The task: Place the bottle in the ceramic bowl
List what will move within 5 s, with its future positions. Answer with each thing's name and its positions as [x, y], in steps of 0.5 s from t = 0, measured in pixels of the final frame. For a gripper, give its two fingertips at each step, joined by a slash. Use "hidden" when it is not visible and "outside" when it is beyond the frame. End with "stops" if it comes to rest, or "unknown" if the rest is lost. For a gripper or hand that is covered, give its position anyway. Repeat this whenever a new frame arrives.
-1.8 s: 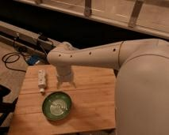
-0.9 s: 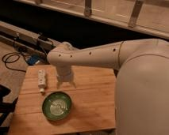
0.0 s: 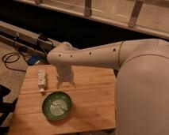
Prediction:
robot's right gripper: [59, 89]/[76, 87] [59, 89]/[76, 87] [57, 77]/[72, 73] [50, 71]/[64, 68] [50, 74]/[65, 70] [47, 79]/[62, 74] [44, 80]/[60, 76] [39, 84]/[55, 78] [34, 90]/[49, 83] [34, 91]/[49, 85] [34, 93]/[49, 87]

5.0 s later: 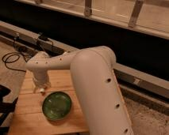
small white bottle: [42, 81] [42, 82] [42, 83] [42, 84] [43, 86] [42, 83] [49, 80] [57, 86] [55, 95] [55, 97] [55, 99]
robot's right gripper: [34, 93]/[49, 87] [34, 95]/[48, 89] [33, 91]/[47, 84] [37, 93]/[50, 86] [39, 93]/[46, 90] [40, 90]/[43, 88] [48, 85]/[51, 83] [58, 90]/[61, 89] [55, 100]/[58, 99] [56, 108]/[60, 106] [50, 110]/[65, 104]

